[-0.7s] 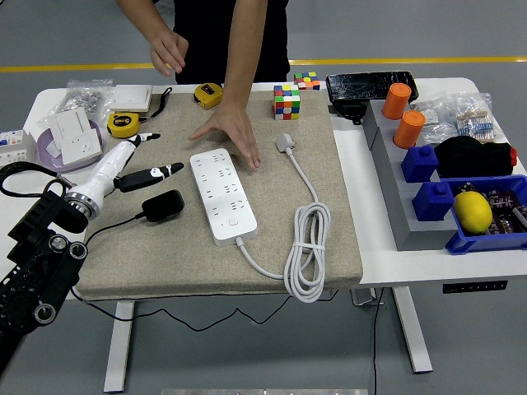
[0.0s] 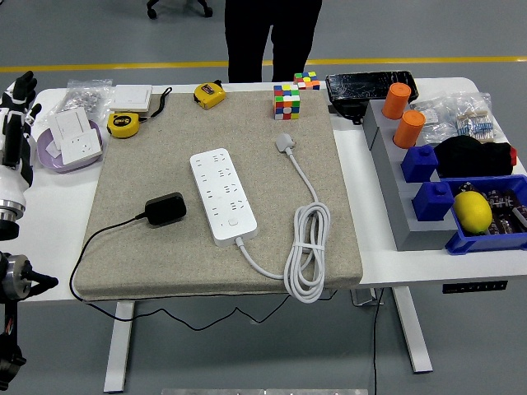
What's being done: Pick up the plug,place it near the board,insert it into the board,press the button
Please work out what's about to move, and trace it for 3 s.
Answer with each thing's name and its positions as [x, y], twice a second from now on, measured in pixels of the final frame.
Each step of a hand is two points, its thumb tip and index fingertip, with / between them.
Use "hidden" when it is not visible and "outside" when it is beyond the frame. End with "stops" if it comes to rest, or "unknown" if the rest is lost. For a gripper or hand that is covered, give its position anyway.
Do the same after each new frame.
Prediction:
black power adapter plug: [166, 208] [166, 208] [163, 214] [160, 219] stops
human hand on the right: outside [207, 69]/[217, 95] [152, 185]/[156, 218] [197, 128]/[201, 151] [283, 16]/[286, 24] outside outside

